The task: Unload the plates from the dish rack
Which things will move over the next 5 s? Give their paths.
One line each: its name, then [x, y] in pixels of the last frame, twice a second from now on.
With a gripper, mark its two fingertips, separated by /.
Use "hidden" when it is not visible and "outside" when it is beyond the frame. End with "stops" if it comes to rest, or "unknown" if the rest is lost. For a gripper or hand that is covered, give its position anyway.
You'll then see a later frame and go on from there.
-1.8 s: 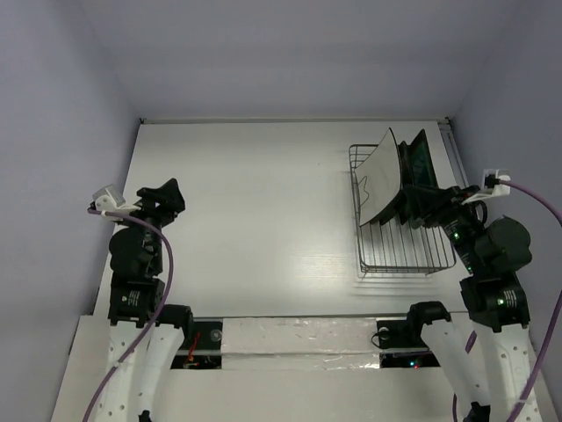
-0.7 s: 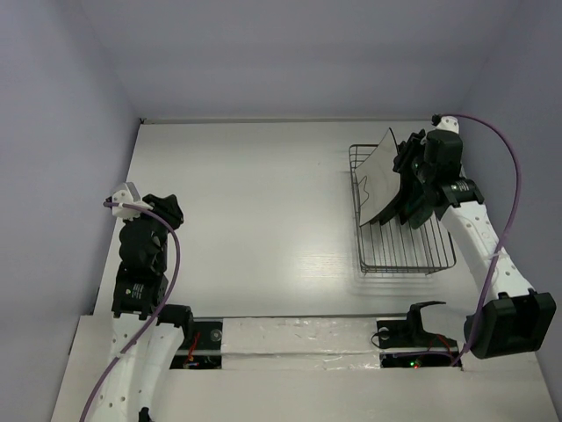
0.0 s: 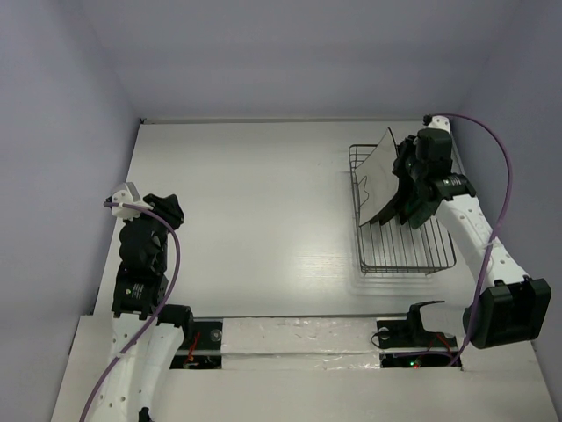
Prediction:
white square plate: [378, 178] [376, 176] [375, 174] [382, 172] [348, 160] [277, 162] [240, 176] [224, 186] [224, 189] stops
left gripper: [147, 195]/[174, 195] [147, 195]/[174, 195] [148, 195]/[175, 195] [150, 194]/[177, 194] [153, 193]/[181, 193] [155, 193]/[184, 191] [155, 193]/[184, 191] [153, 194]/[182, 192] [149, 197]/[178, 194] stops
right gripper: [393, 171]/[404, 151] [389, 168]/[399, 156] [385, 166]/[395, 161] [394, 166]/[404, 162] [366, 153]/[375, 158] [298, 150]/[307, 162] [259, 165]/[269, 174] [250, 167]/[261, 183] [272, 155]/[272, 180] [352, 154]/[358, 170] [391, 160]/[404, 166]

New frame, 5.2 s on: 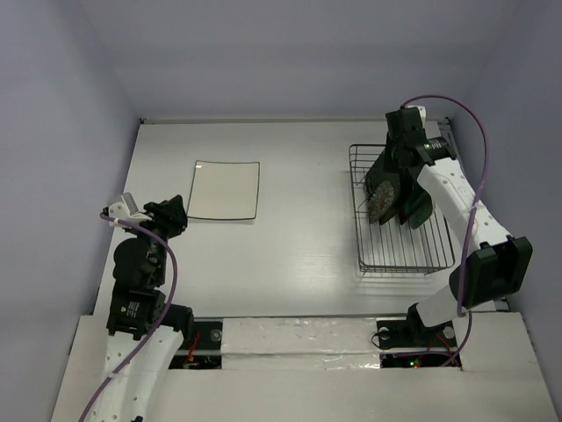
black floral square plate: [385, 182] [384, 181] [380, 170] [343, 144] [261, 152] [244, 170] [229, 185] stops
left gripper: [148, 204]/[180, 196] [148, 204]/[180, 196] [148, 204]/[180, 196] [149, 203]/[181, 195] [153, 200]/[185, 193] [155, 199]/[187, 193] [157, 198]/[188, 192] [157, 198]/[188, 192] [156, 200]/[187, 193] [148, 205]/[181, 195] [145, 209]/[179, 197]
right gripper: [385, 164]/[400, 167] [384, 162]/[395, 165] [382, 155]/[392, 157] [353, 140]/[362, 146] [283, 149]/[290, 160] [266, 167]/[273, 176] [251, 183]/[259, 190] [244, 178]/[263, 192] [255, 177]/[273, 180] [348, 150]/[363, 154] [392, 164]/[408, 170]

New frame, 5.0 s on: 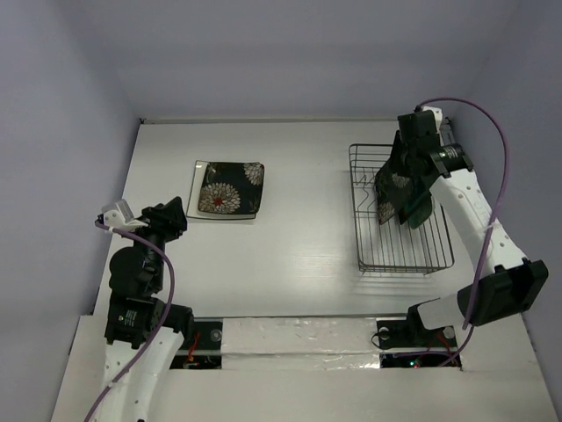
black floral square plate: [394, 183] [394, 183] [392, 181] [359, 165] [318, 145] [254, 171] [237, 179] [234, 184] stops
right gripper: [392, 164]/[408, 170] [394, 167]/[407, 171] [393, 167]/[402, 170] [368, 159]/[377, 164] [337, 148]/[345, 156] [273, 173]/[280, 179] [251, 175]/[265, 185] [254, 176]/[268, 182] [320, 158]/[335, 162] [408, 148]/[422, 154] [427, 153]/[440, 158]

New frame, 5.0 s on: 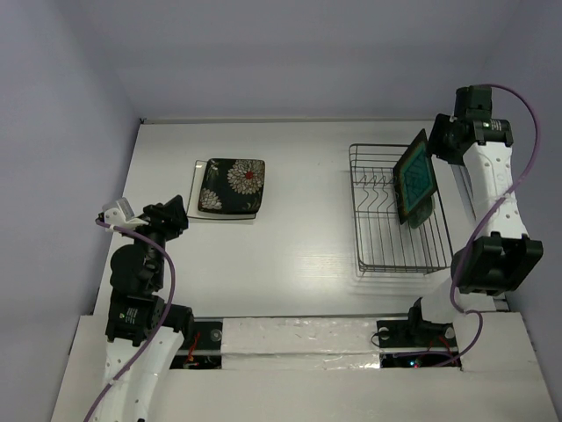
teal square plate with brown rim: [414, 178] [414, 178] [414, 178] [409, 176] [414, 162] [376, 132] [253, 149] [229, 166] [229, 169] [230, 176] [233, 184]
wire dish rack: [400, 208] [397, 207] [394, 206] [383, 200] stops
right gripper: [427, 154]/[440, 158] [424, 159]/[435, 162] [422, 163]/[431, 165] [418, 160]/[427, 163] [424, 145]/[433, 150] [400, 134]/[408, 141] [277, 151]/[286, 157] [250, 168]/[261, 175] [249, 172]/[261, 180] [242, 172]/[264, 185] [261, 157]/[275, 163]

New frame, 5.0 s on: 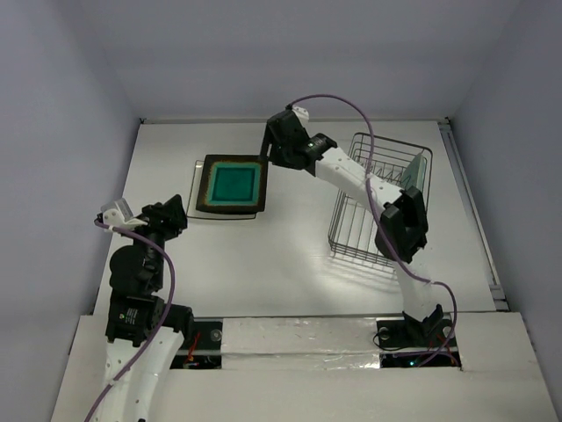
pale green rectangular plate: [409, 189] [409, 189] [409, 189] [412, 187] [423, 181] [407, 146] [331, 170] [293, 222] [284, 243] [285, 248] [285, 249]
wire dish rack: [381, 200] [381, 200] [381, 200] [385, 200] [392, 201] stops
right gripper: [261, 157]/[274, 163] [408, 146]/[427, 158] [399, 175]/[418, 178] [396, 180]/[413, 184] [404, 175]/[415, 178] [397, 154]/[408, 158] [341, 187]/[350, 191] [304, 227]/[311, 234] [295, 246]/[303, 253] [293, 269]/[306, 269] [284, 273]/[301, 271]

